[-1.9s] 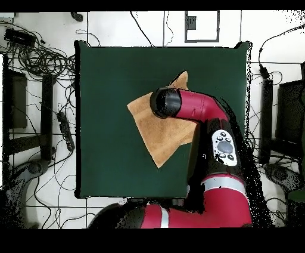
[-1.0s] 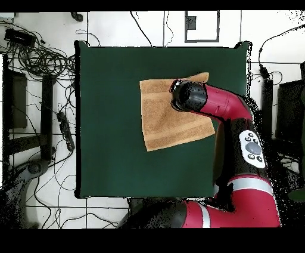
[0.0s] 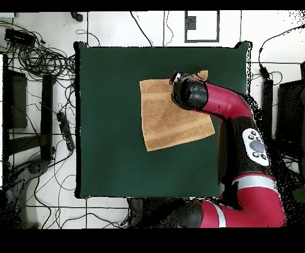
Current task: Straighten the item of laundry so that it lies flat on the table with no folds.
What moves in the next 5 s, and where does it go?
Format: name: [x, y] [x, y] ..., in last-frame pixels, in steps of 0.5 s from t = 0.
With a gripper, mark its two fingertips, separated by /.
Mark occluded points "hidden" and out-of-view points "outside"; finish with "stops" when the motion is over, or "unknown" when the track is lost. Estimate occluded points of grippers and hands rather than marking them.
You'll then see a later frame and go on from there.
gripper: [181, 75]/[189, 79] [168, 73]/[177, 77] [145, 71]/[154, 75] [135, 66]/[144, 69] [141, 68]/[150, 72] [153, 64]/[161, 68] [157, 58]/[166, 63] [154, 55]/[163, 60] [145, 60]/[154, 65] [144, 67]/[153, 72] [146, 72]/[154, 77]

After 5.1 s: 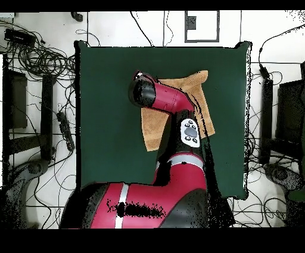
orange towel: [175, 111] [175, 111] [175, 111] [175, 111] [175, 111] [175, 110] [174, 108] [174, 108] [171, 105] [164, 99] [161, 96]
gripper: [148, 74]/[153, 77] [153, 77]/[153, 77] [156, 80]/[157, 80] [150, 79]/[158, 83] [149, 79]/[157, 83] [151, 77]/[157, 80] [155, 78]/[155, 78] [155, 77]/[155, 77] [144, 75]/[144, 75] [130, 67]/[132, 67] [121, 60]/[130, 64]

